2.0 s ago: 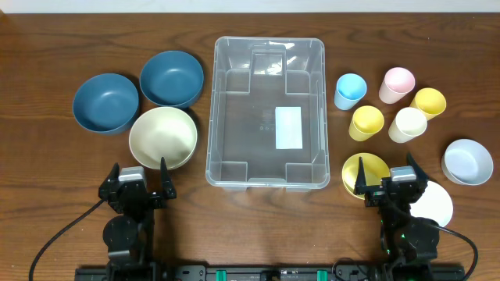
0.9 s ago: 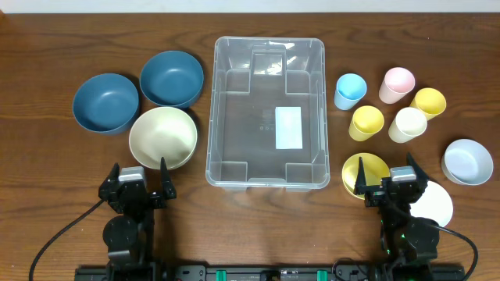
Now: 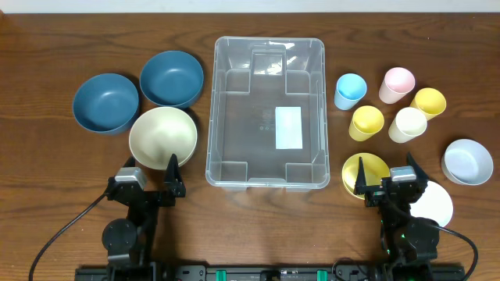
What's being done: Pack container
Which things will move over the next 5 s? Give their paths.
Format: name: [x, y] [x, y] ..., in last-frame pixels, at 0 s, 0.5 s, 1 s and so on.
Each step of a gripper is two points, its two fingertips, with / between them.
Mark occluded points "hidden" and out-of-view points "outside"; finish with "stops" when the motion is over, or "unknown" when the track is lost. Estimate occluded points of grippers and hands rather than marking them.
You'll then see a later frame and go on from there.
large cream bowl: [163, 138] [163, 138] [163, 138] [163, 138] [163, 138] [163, 138] [163, 138] [164, 142] [163, 145] [145, 126] [178, 93]
robot's left gripper: [134, 156]/[174, 156] [109, 148]/[152, 136] [116, 133]/[158, 120] [103, 143]/[140, 128] [115, 157]/[148, 141] [119, 165]/[149, 149] [125, 165]/[145, 153] [135, 160]/[136, 159] [136, 166]/[136, 165] [116, 141]/[117, 141] [155, 99]/[156, 99]

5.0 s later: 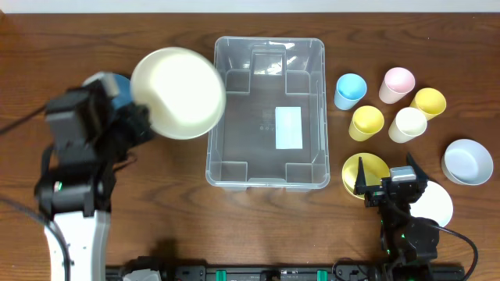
large cream bowl: [178, 93] [248, 45] [275, 61] [277, 80] [278, 95] stops
dark blue bowl: hidden [172, 80] [172, 80] [172, 80] [172, 80] [172, 80] [172, 80] [172, 80] [174, 84] [158, 45] [193, 41]
robot's left gripper: [155, 99]/[156, 99] [218, 50]/[218, 50] [242, 63]/[243, 63] [245, 78]/[246, 78] [246, 77]/[250, 77] [173, 46]/[182, 44] [119, 90]/[146, 68] [150, 116]/[163, 98] [158, 109]/[158, 109] [138, 68]/[138, 67] [169, 60]/[169, 59]

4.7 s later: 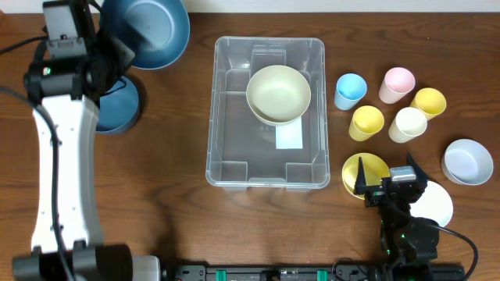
dark blue bowl: [145, 27] [235, 53] [272, 72] [278, 88] [278, 92] stops
robot's left gripper: [125, 53]/[126, 52] [208, 68]/[209, 68] [240, 83]/[241, 83] [243, 88]/[250, 86] [234, 79]/[250, 75] [111, 94]/[127, 79] [66, 129]/[81, 101] [77, 136]/[90, 109] [87, 143]/[99, 118] [94, 136]/[97, 131] [90, 134]/[90, 133]

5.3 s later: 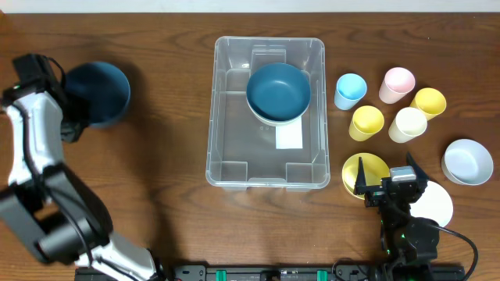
dark blue bowl: [95, 94] [148, 57] [252, 74] [277, 78] [281, 85] [277, 90] stops
robot's left gripper: [77, 119]/[78, 119] [134, 78]/[135, 77] [224, 78]/[225, 78] [255, 78]/[256, 78] [253, 79]/[258, 79] [244, 77]/[266, 76] [158, 77]/[185, 70] [60, 115]/[100, 87] stops

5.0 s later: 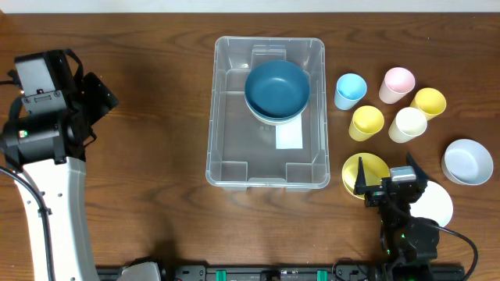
cream cup: [408, 125] [408, 125] [408, 125] [408, 125] [408, 125] [408, 125] [408, 125] [408, 125] [407, 126] [405, 123] [386, 106]
robot's right gripper: [361, 157]/[405, 154] [338, 164]/[377, 149] [343, 164]/[380, 145] [384, 118]/[425, 124] [406, 113]/[451, 125] [426, 122]/[454, 135] [429, 124]/[452, 137] [416, 124]/[435, 134] [416, 131]/[422, 134] [418, 135]/[418, 135] [411, 103]/[411, 103]

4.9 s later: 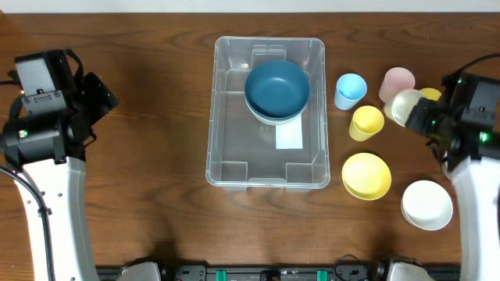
cream cup: [406, 108] [307, 99] [250, 117] [242, 124] [242, 126] [238, 124] [234, 120] stops
robot's right gripper: [421, 112]/[421, 112] [322, 91]/[322, 91] [253, 109]/[253, 109] [254, 115]/[254, 115] [254, 117]/[254, 117] [252, 121]/[253, 121] [244, 112]/[251, 109] [268, 98]/[280, 94] [378, 95]/[392, 98] [371, 120]/[386, 123] [362, 127]/[379, 129]

